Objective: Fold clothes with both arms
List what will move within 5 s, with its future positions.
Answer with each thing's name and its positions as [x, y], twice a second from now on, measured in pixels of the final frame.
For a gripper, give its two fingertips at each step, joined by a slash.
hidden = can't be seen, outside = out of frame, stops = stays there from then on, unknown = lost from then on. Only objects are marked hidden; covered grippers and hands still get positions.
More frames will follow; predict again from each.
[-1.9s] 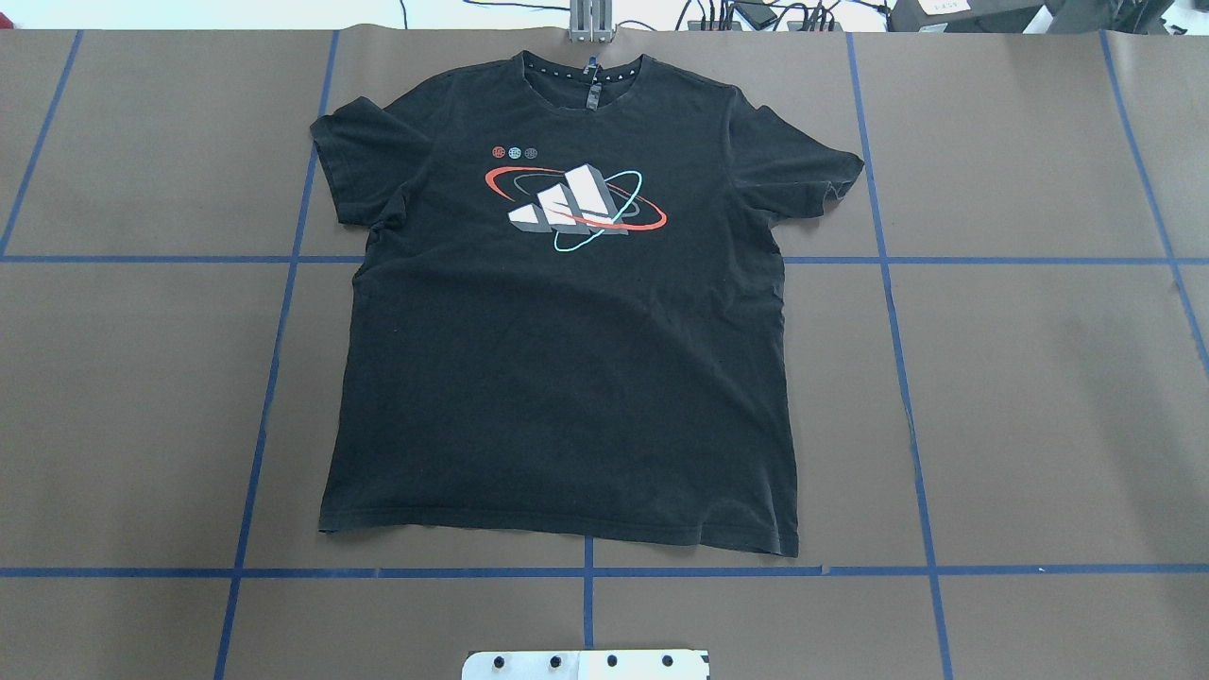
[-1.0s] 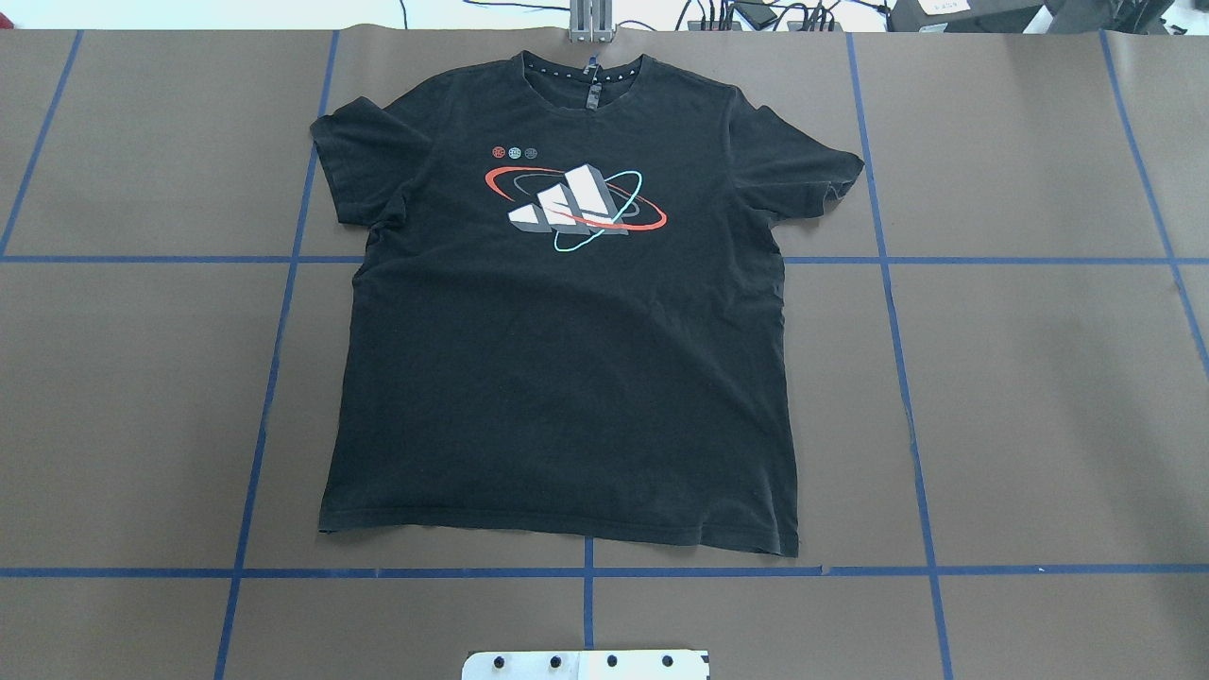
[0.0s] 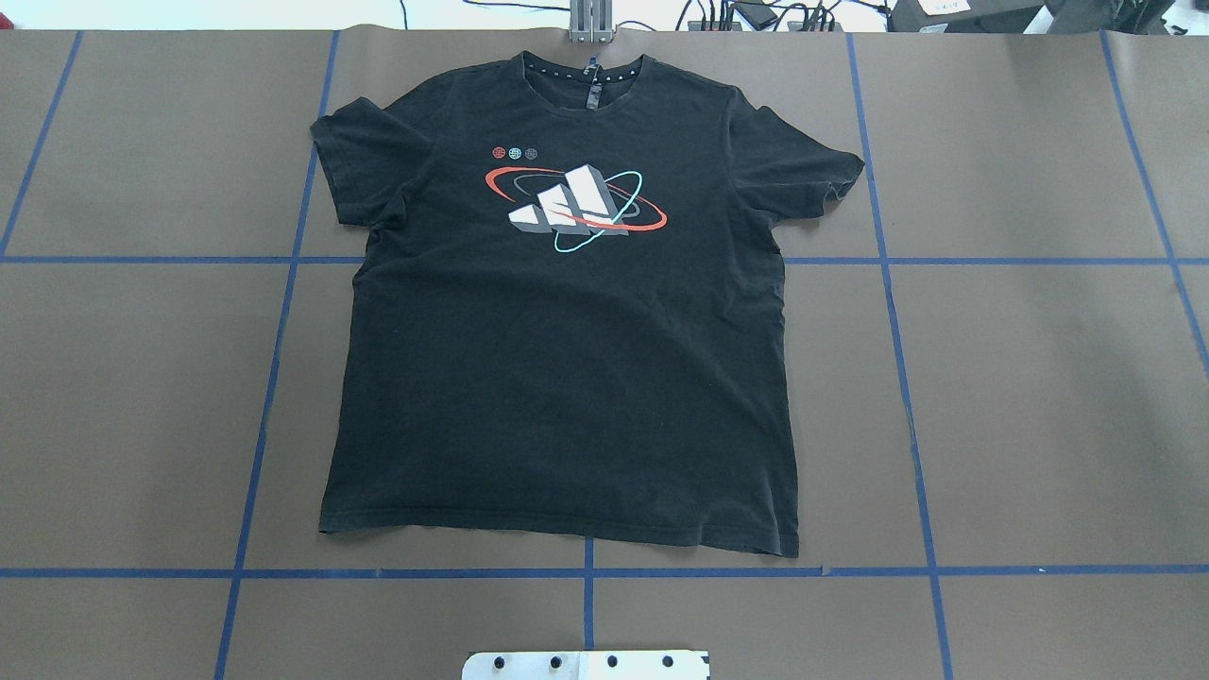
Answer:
robot's left gripper: outside outside/[133, 23] [190, 26]/[251, 44] [218, 33]/[276, 50] [225, 36]/[283, 53] [227, 38]/[285, 55] stops
robot's right gripper: outside [1057, 116]/[1125, 104] [932, 116]/[997, 114] [857, 119]/[917, 123] [835, 145]/[886, 150] [834, 159]/[866, 162] [845, 163]/[859, 164] [843, 140]/[843, 141] [793, 97]/[794, 97] [719, 80]/[719, 80] [669, 84]/[669, 84]

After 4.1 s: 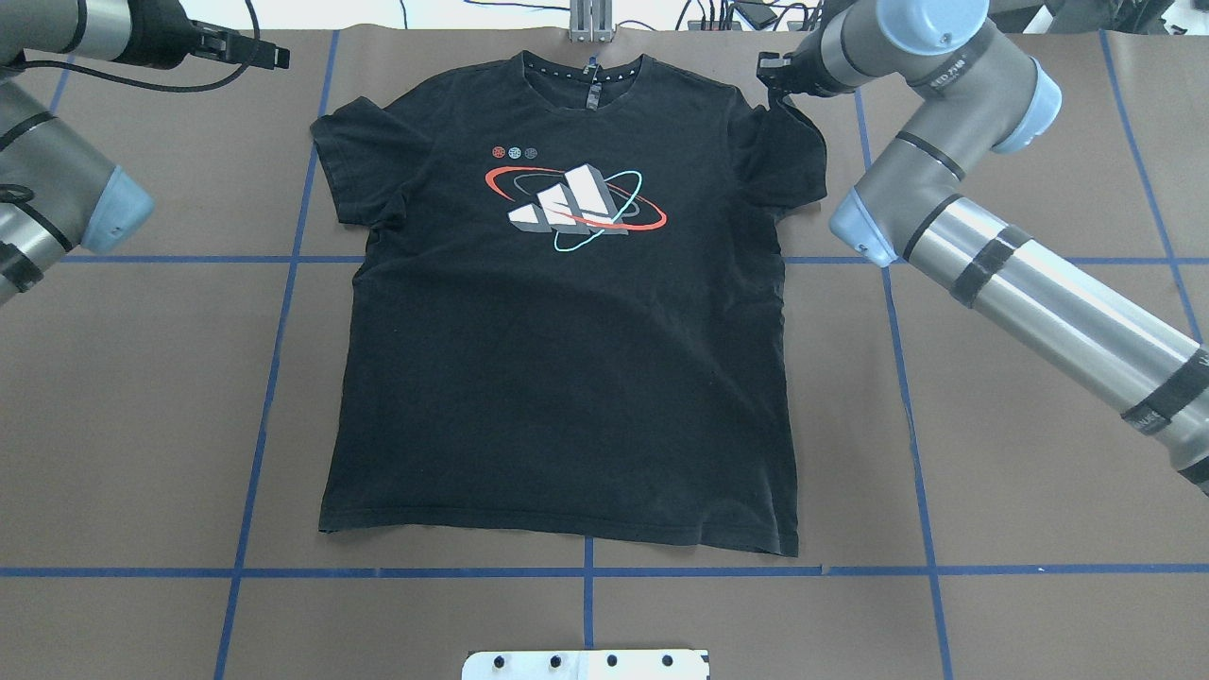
robot's left gripper: [230, 43]/[287, 60] [231, 44]/[289, 61] [231, 44]/[289, 61] [231, 44]/[289, 61] [233, 47]/[290, 64] [244, 47]/[304, 64] [262, 66]/[322, 83] [274, 82]/[333, 99] [293, 103]/[341, 117] [312, 113]/[338, 121] [310, 111]/[334, 119]
robot's right gripper: [773, 88]/[774, 89] [703, 81]/[704, 82] [665, 86]/[666, 86] [656, 99]/[667, 103] [638, 70]/[691, 82] [734, 45]/[800, 53] [867, 103]/[935, 98] [887, 120]/[956, 113] stops

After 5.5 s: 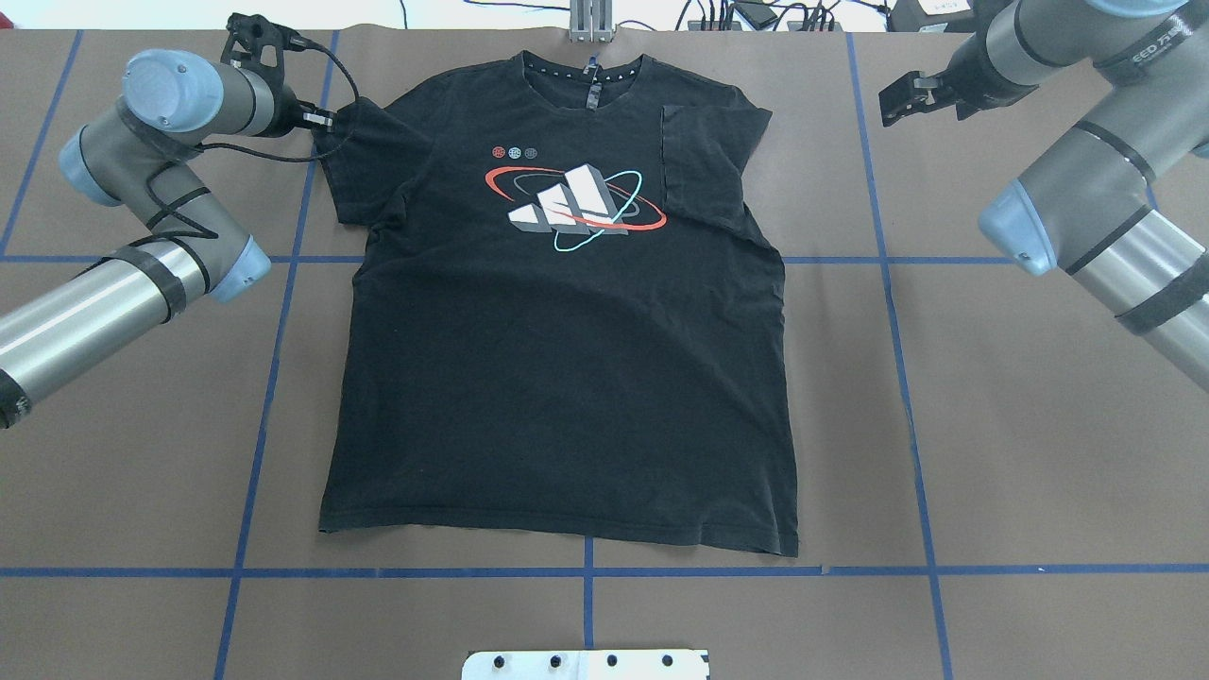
robot's left gripper: [307, 112]/[331, 119] [309, 117]/[331, 124] [313, 121]/[329, 126] [324, 123]/[325, 123] [335, 84]/[336, 84] [358, 61]/[359, 61] [457, 113]/[458, 113] [492, 122]/[493, 122] [475, 99]/[508, 98] [428, 103]/[495, 107] [369, 191]/[434, 199]
robot's right gripper: [886, 119]/[955, 112] [887, 119]/[955, 112] [887, 119]/[955, 112] [886, 118]/[955, 111] [884, 116]/[953, 110] [883, 115]/[952, 109] [885, 116]/[954, 110] [884, 117]/[953, 111] [881, 114]/[949, 109] [865, 128]/[936, 131] [850, 243]/[924, 249]

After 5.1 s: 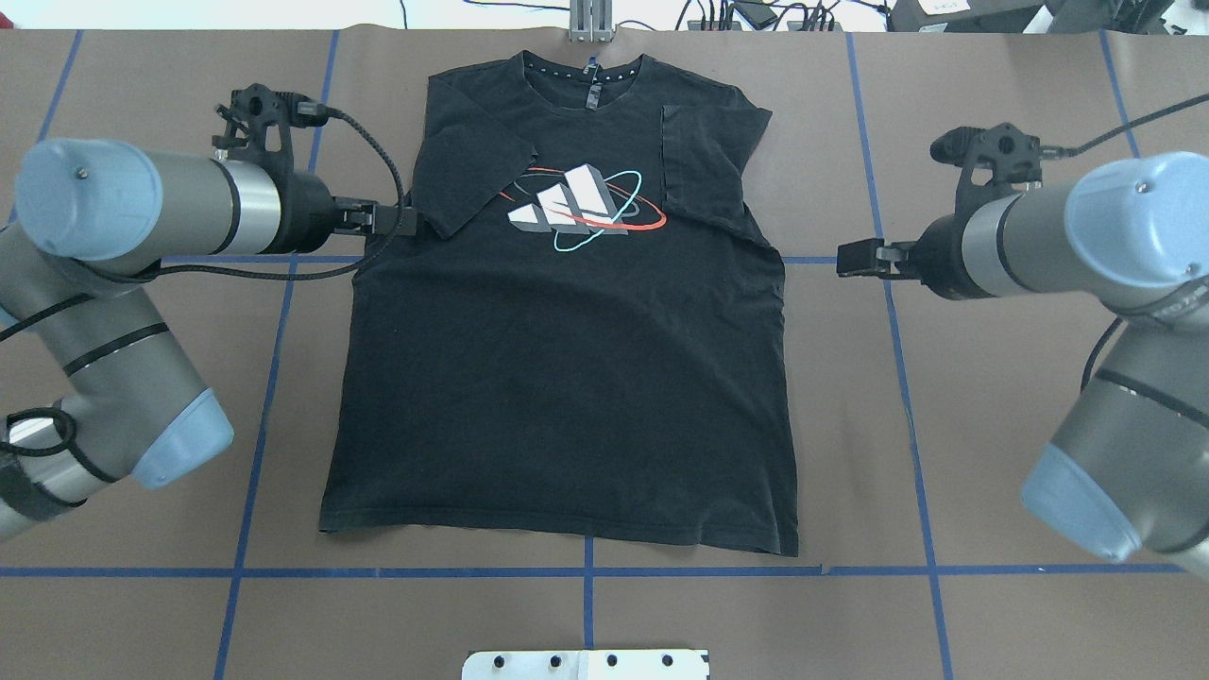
robot's left gripper: [358, 211]/[422, 220] [324, 346]/[387, 357] [295, 427]/[361, 440] [294, 483]/[363, 497] [310, 512]/[361, 522] [319, 515]/[354, 522] [337, 518]/[337, 518] [334, 515]/[338, 516] [307, 514]/[347, 522] [312, 517]/[348, 524] [325, 519]/[339, 522]
robot's right gripper: [844, 268]/[919, 274] [806, 400]/[891, 408] [784, 440]/[868, 447] stops

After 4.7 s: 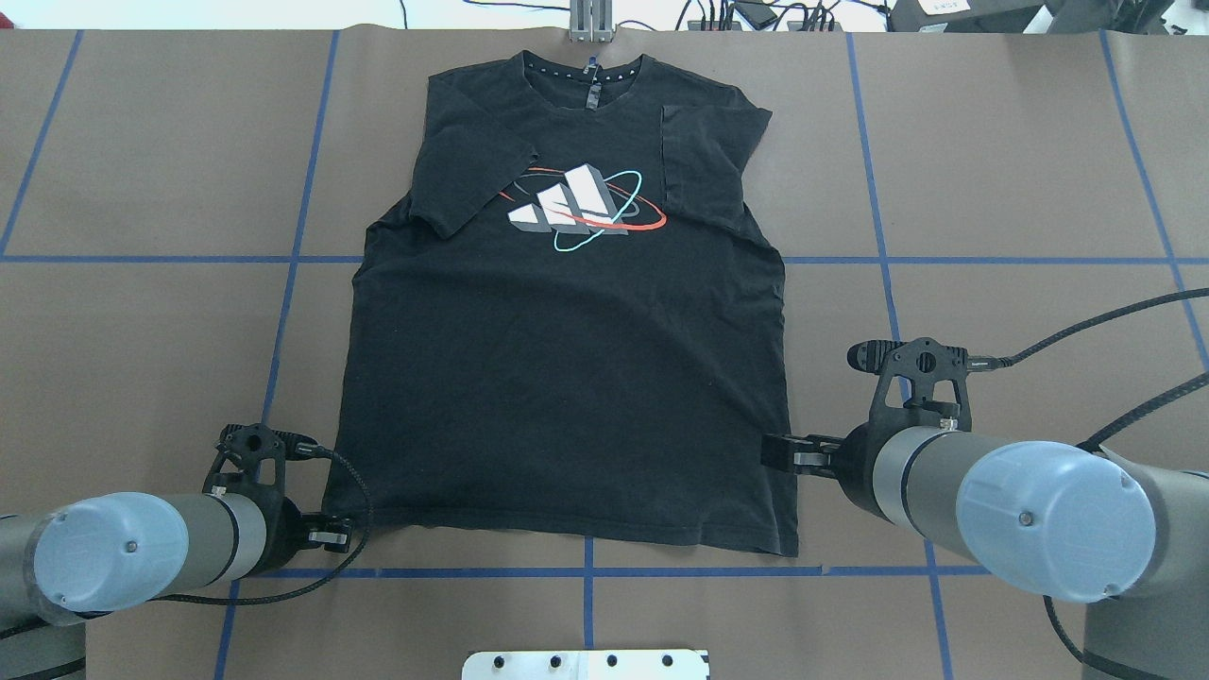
robot's left gripper: [315, 518]/[348, 524] [331, 520]/[333, 520] stops
robot's right gripper: [778, 444]/[862, 450] [779, 444]/[863, 450] [775, 453]/[859, 459] [749, 495]/[829, 500] [735, 499]/[806, 503] [743, 495]/[803, 498] [749, 502]/[798, 504] [758, 516]/[810, 518] [760, 544]/[810, 546] stops

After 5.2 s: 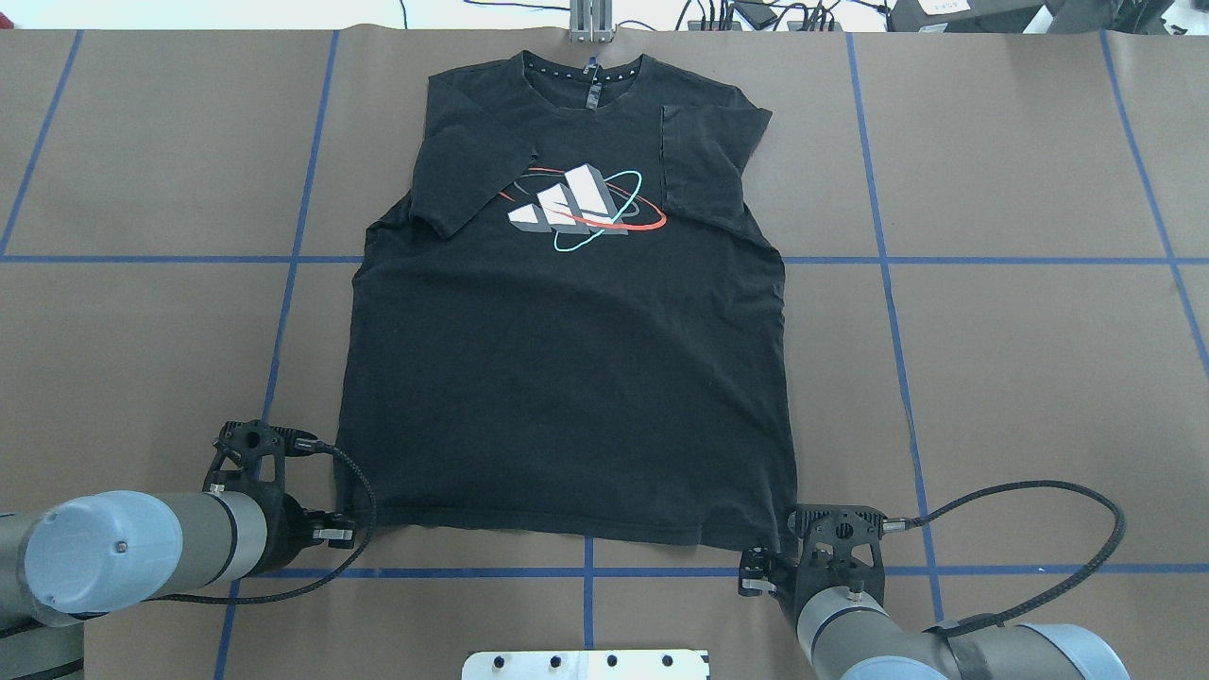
black printed t-shirt: [571, 312] [571, 312] [571, 312] [571, 312] [571, 314] [572, 334] [572, 374] [579, 373] [579, 335] [575, 291] [571, 251]
robot's left gripper: [340, 519]/[340, 519] [340, 519]/[341, 519] [341, 518]/[341, 518] [341, 518]/[342, 518] [347, 531]/[347, 531] [333, 544]/[333, 544] [297, 559]/[297, 559] [331, 519]/[331, 519] [382, 337]/[382, 337] [371, 174]/[372, 174] [374, 75]/[374, 75]
robot's right gripper: [761, 545]/[804, 546] [762, 542]/[802, 543] [760, 538]/[783, 538] [769, 535]/[770, 535] [767, 526]/[767, 526] [790, 537]/[791, 537] [810, 599]/[811, 599] [809, 544]/[810, 545] [806, 432]/[807, 432] [791, 303]/[792, 303] [763, 176]/[764, 176]

